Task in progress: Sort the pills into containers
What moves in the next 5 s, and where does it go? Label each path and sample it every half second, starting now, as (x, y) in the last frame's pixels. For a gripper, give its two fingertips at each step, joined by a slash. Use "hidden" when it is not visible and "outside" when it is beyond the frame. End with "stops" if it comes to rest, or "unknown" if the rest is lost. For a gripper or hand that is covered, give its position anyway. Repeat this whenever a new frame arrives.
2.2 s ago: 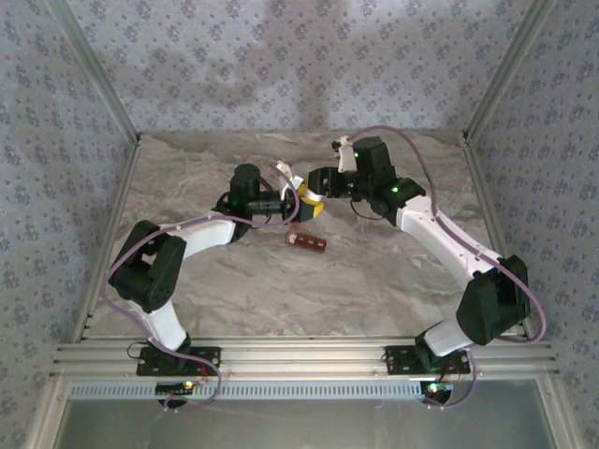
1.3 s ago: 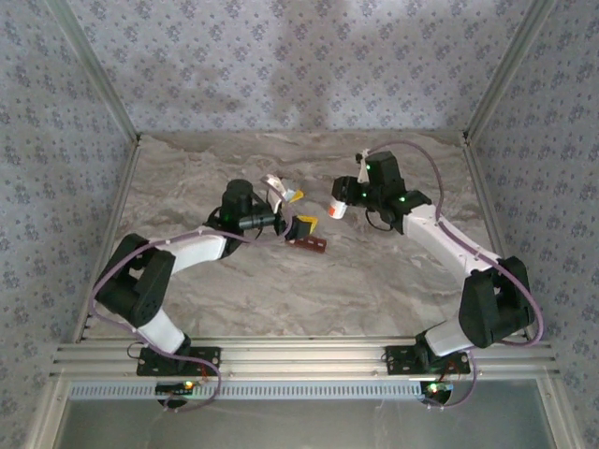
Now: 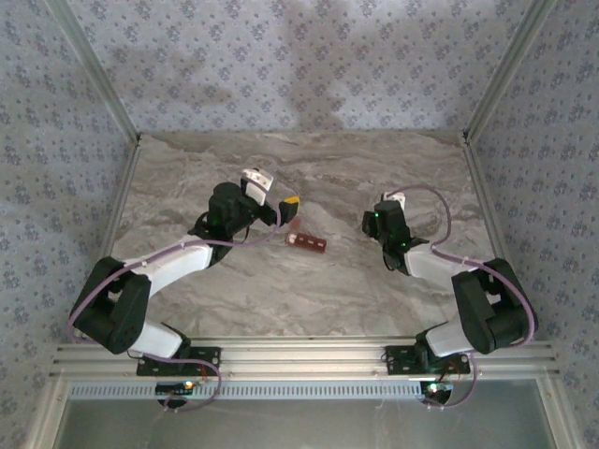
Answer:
robot's left gripper: (271, 180)/(296, 198) (257, 183)/(285, 196) (250, 177)/(271, 183) (273, 177)/(273, 177) (281, 193)/(281, 193) (294, 201)/(294, 201) (297, 209)/(297, 209) (298, 214)/(298, 214) (299, 218)/(299, 218) (298, 219)/(298, 219) (294, 227)/(294, 227)
robot's right gripper: (371, 215)/(388, 218) (367, 188)/(391, 192) (323, 193)/(346, 192) (310, 231)/(332, 228) (314, 239)/(336, 236) stops

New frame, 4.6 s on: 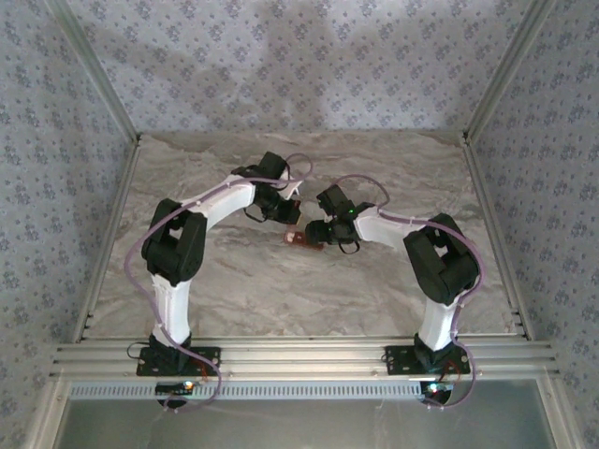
robot's left gripper: (297, 222)/(297, 222) (293, 229)/(293, 229) (293, 232)/(293, 232) (289, 236)/(289, 236) (289, 242)/(289, 242) (288, 241)/(289, 241) (283, 216)/(286, 217) (247, 192)/(262, 195) (209, 187)/(244, 193) (185, 194)/(221, 197) (166, 213)/(202, 211)
robot's right gripper: (312, 238)/(334, 237) (312, 238)/(334, 237) (312, 237)/(333, 236) (312, 237)/(333, 236) (312, 237)/(333, 236) (312, 237)/(333, 237) (312, 237)/(334, 236) (309, 204)/(332, 205) (361, 169)/(392, 176) (403, 186)/(433, 199) (416, 198)/(449, 210)

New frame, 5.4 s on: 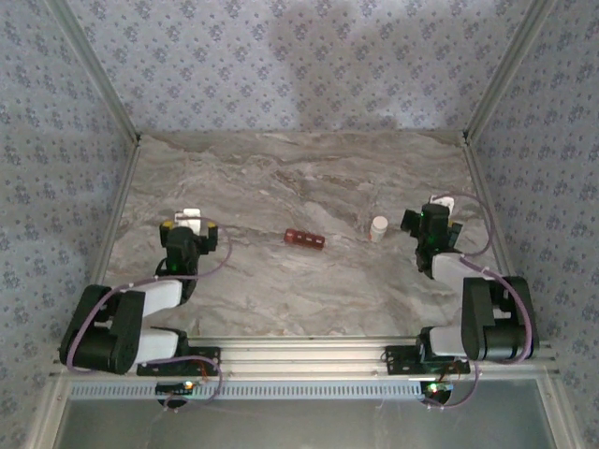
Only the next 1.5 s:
robot's left gripper: (174, 224)/(207, 224) (176, 218)/(208, 219) (171, 211)/(202, 210) (172, 213)/(203, 211)
robot's right gripper: (415, 213)/(447, 223) (408, 209)/(441, 215) (401, 212)/(433, 214) (400, 212)/(432, 214)

